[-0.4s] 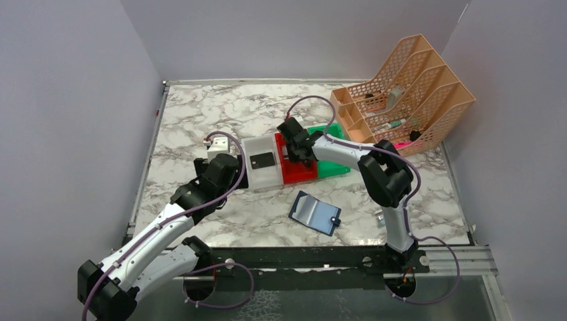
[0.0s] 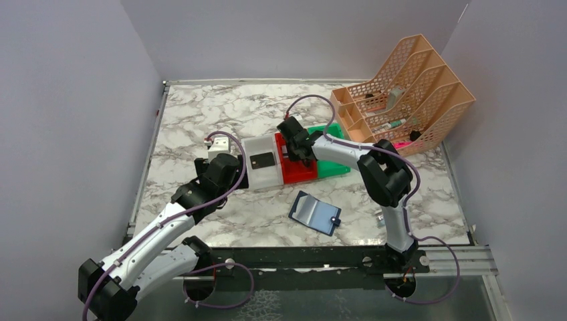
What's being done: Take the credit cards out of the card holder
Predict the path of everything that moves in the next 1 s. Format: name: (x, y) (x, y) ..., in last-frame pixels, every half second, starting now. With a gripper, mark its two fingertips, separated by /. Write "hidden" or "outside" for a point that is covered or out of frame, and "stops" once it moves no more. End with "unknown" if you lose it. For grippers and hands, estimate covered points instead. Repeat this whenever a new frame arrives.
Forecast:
robot's left gripper: (215, 175)/(242, 174) (214, 175)/(242, 173) (205, 166)/(233, 162)
robot's right gripper: (293, 156)/(296, 155) (313, 155)/(322, 153) (346, 153)/(368, 153)

